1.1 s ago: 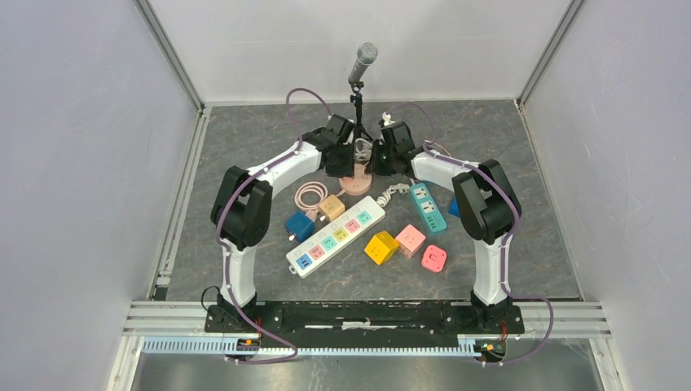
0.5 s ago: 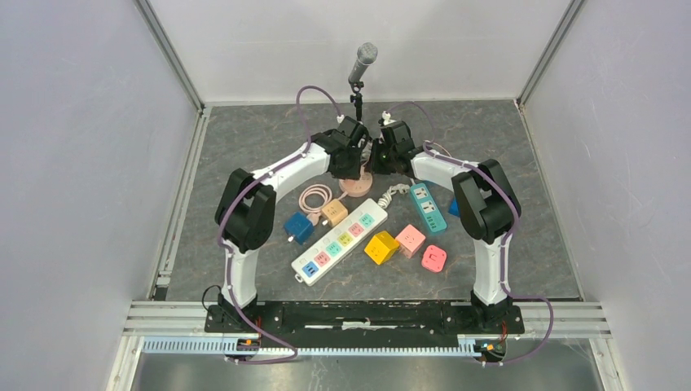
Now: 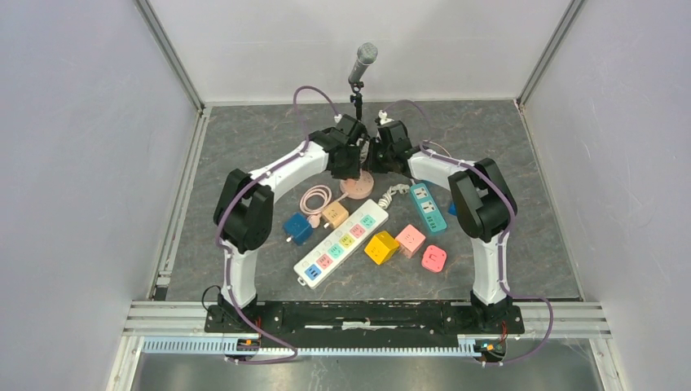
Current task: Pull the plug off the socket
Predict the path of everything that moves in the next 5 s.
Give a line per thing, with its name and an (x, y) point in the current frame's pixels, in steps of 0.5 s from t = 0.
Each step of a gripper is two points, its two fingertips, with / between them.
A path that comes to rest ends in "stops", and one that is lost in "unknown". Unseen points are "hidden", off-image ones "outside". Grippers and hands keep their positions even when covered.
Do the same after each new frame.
small pink plug: (355, 177) (361, 186) (364, 182) (365, 180) (366, 178) (365, 177) (362, 175) (357, 172) (341, 171) (330, 179) (337, 180)
robot's left gripper: (349, 178)/(358, 179) (357, 182)/(365, 183) (356, 181)/(364, 182) (353, 179)/(364, 181) (353, 181)/(361, 182) (354, 183)/(362, 184) (349, 183)/(357, 183) (359, 176)/(367, 177) (339, 172)/(347, 172) (326, 178)/(334, 177) (318, 188)/(337, 185)
robot's right gripper: (364, 170)/(366, 170) (365, 176)/(369, 176) (369, 168)/(383, 168) (371, 187)/(384, 186) (372, 185)/(381, 185) (372, 184)/(379, 183) (370, 185)/(375, 184) (370, 185)/(375, 184) (368, 184)/(375, 183) (363, 172)/(375, 169) (378, 182)/(391, 178)

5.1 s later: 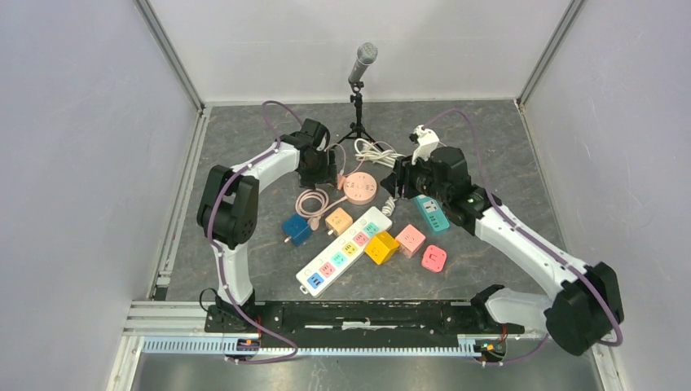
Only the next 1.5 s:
robot's left gripper: (316, 188)/(336, 185) (299, 165)/(328, 161) (251, 163)/(283, 159) (172, 185)/(211, 176)
robot's right gripper: (381, 182)/(394, 177) (408, 182)/(426, 178) (504, 165)/(538, 165) (620, 195)/(676, 207)

